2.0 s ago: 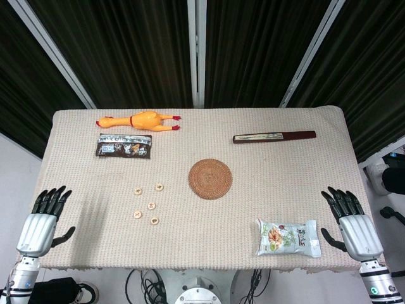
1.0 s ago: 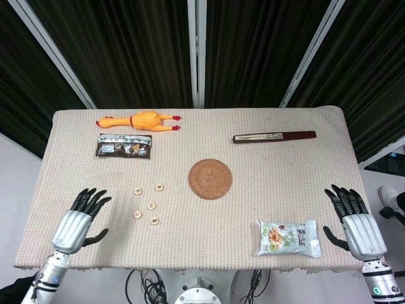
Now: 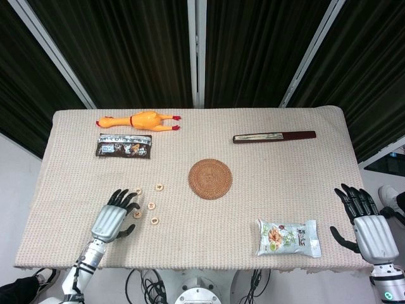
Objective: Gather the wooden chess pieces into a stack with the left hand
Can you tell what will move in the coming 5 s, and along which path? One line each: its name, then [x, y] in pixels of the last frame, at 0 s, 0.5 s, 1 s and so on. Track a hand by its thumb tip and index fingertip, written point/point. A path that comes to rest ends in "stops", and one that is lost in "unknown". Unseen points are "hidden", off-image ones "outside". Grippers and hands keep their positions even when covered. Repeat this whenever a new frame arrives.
round wooden chess piece with red character: [137, 215] [137, 215] [137, 215] [137, 215] [137, 209] [140, 198] [140, 192] [138, 191] [138, 191] hidden hidden
left robot hand: [134, 225]/[139, 208] [135, 220]/[139, 208] [135, 219]/[137, 210] [136, 219]/[139, 210] [136, 213]/[139, 205] [139, 202]/[141, 193] [139, 196]/[140, 188] [137, 195]/[139, 187] [136, 195]/[139, 184] [143, 194]/[147, 180] [156, 192]/[160, 178]
right robot hand: [331, 227]/[335, 189] [331, 227]/[335, 189] [330, 227]/[334, 189] [332, 226]/[335, 188] [331, 227]/[335, 188] [335, 225]/[340, 187] [336, 225]/[342, 186] [336, 225]/[342, 186] [336, 225]/[341, 187] [337, 225]/[343, 186] [339, 224]/[346, 186]

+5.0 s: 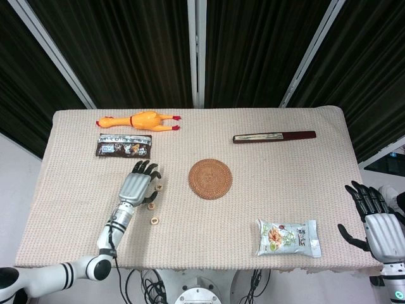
round wooden chess piece with dark character: [159, 187] [159, 187] [159, 187] [159, 187] [150, 188] [139, 189] [137, 190] [137, 190] hidden hidden hidden
left robot hand: [156, 192]/[160, 178] [156, 191]/[159, 179] [158, 191]/[159, 183] [158, 192]/[160, 184] [149, 192]/[152, 184] [138, 194]/[140, 185] [137, 194]/[139, 185] [141, 198]/[144, 187] [151, 206]/[155, 194] [154, 209]/[159, 198] [151, 209]/[154, 200]

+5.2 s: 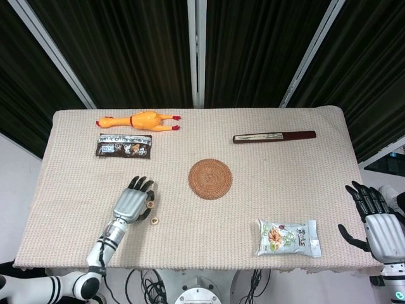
round wooden chess piece with red character: [151, 205] [151, 203] [143, 192] [137, 190] [137, 189] [137, 189] [137, 189] [137, 189] [137, 189] [137, 189] hidden
round wooden chess piece with dark character: [154, 221] [154, 221] [154, 221] [154, 221] [154, 221] [154, 221] [154, 221] [154, 221] [154, 221] [154, 221] [150, 213]
left robot hand: [149, 209]/[153, 200] [151, 208]/[153, 199] [143, 197]/[145, 188] [137, 194]/[138, 186] [137, 194]/[138, 185] [136, 194]/[139, 180] [140, 205]/[143, 192] [148, 222]/[151, 210] [151, 227]/[156, 215] [153, 226]/[157, 217] [150, 217]/[153, 209]

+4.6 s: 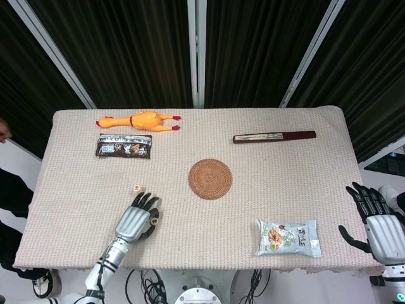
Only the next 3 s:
round wooden chess piece with dark character: [154, 221] [149, 210] [145, 198] [137, 187] stops
left robot hand: [154, 225]/[157, 217] [149, 215]/[152, 206] [145, 203]/[147, 194] [137, 191]/[139, 182] stops

